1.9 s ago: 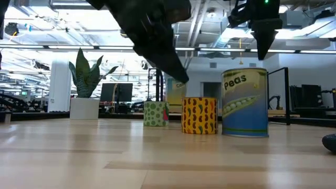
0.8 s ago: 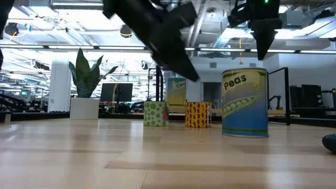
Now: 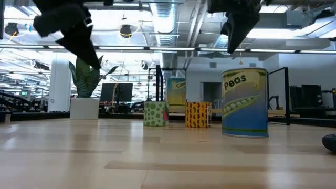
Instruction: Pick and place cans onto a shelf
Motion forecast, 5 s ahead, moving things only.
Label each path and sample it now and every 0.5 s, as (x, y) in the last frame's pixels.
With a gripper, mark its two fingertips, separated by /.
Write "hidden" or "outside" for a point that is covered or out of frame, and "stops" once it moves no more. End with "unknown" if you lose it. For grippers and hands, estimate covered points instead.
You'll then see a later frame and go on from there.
blue and yellow peas can: (245, 102) (245, 102) (245, 102) (245, 102) (245, 102) (245, 102) (243, 102) (245, 102) (228, 97) (211, 91) (203, 90)
robot's left gripper: (99, 66)/(99, 66) (94, 77)/(92, 82) (88, 83)/(84, 90) (105, 78)/(100, 75) (104, 76)/(100, 73) (104, 76)/(100, 73) (106, 75)/(102, 73) (108, 75)/(105, 73) (108, 75)/(105, 74) (108, 76)/(105, 75) (106, 77)/(104, 76)
robot's right gripper: (225, 54)/(224, 56) (229, 72)/(224, 75) (238, 80)/(231, 82) (232, 69)/(226, 73) (225, 60)/(218, 65) (225, 83)/(218, 85) (222, 90)/(219, 91) (234, 83)/(234, 83) (224, 58)/(224, 58) (209, 74)/(209, 74) (199, 82)/(200, 82)

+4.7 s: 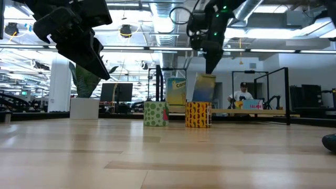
robot's right gripper: (204, 77)/(204, 77) (199, 83)/(200, 83) (199, 77)/(199, 77) (215, 74)/(215, 75) (209, 85)/(209, 85) (223, 82)/(224, 83) (209, 80)/(208, 81) (208, 99)/(206, 99) (215, 68)/(213, 69) (197, 64)/(195, 65) (193, 92)/(192, 91)

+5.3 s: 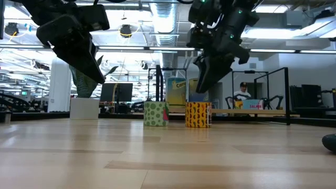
orange pepper-patterned can: (198, 114) (197, 114) (217, 98) (232, 84) (227, 88) (219, 97) (218, 100) stops
robot's right gripper: (195, 93)/(192, 93) (197, 112)/(193, 110) (216, 103)/(216, 103) (225, 76)/(225, 75) (218, 81)/(218, 81) (214, 94)/(214, 93) (211, 95)/(211, 94) stops

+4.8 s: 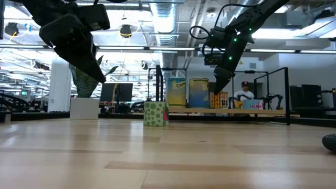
green dotted can: (156, 113) (156, 113) (156, 113) (156, 113) (173, 114) (191, 114) (208, 115) stops
robot's left gripper: (104, 79)/(102, 79) (104, 79)/(102, 79) (103, 79)/(102, 79) (112, 76)/(113, 76) (142, 103)/(146, 106) (145, 90)/(148, 94) (182, 103)/(188, 107) (110, 93)/(108, 101) (93, 72)/(93, 80) (110, 73)/(109, 73) (121, 63)/(119, 63)
robot's right gripper: (211, 95)/(212, 94) (211, 95)/(212, 94) (209, 81)/(212, 81) (244, 74)/(245, 77) (267, 66)/(262, 68) (267, 67)/(263, 68) (267, 67)/(263, 68) (236, 68)/(234, 67) (211, 66)/(210, 67) (207, 90)/(206, 90) (207, 106)/(205, 104)

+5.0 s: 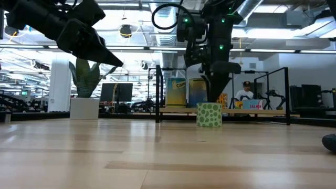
green dotted can: (209, 115) (209, 115) (209, 115) (212, 115) (221, 106) (231, 93) (227, 98) (225, 99) stops
robot's left gripper: (121, 63)/(119, 63) (119, 65)/(118, 65) (118, 68)/(117, 67) (118, 68)/(117, 67) (117, 68)/(116, 68) (116, 70)/(115, 69) stops
robot's right gripper: (207, 106)/(205, 104) (209, 101)/(207, 100) (204, 100)/(202, 99) (210, 113)/(208, 111) (224, 108)/(224, 108) (230, 84)/(230, 84) (221, 93)/(221, 92) (219, 94)/(219, 94) stops

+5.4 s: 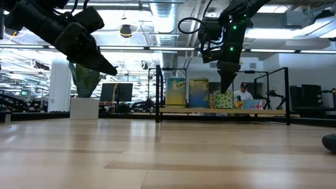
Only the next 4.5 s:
robot's left gripper: (115, 72)/(114, 71) (115, 72)/(114, 71) (115, 72)/(114, 71) (115, 72)/(114, 71) (115, 72)/(115, 71) (115, 72)/(116, 70) (120, 64)/(120, 61) stops
robot's right gripper: (218, 94)/(218, 94) (218, 95)/(218, 94) (214, 89)/(216, 88) (247, 80)/(250, 80) (249, 70)/(245, 72) (213, 42)/(209, 48) (171, 21)/(171, 29) (169, 52)/(172, 55) (164, 51)/(168, 55) (165, 53)/(168, 56)

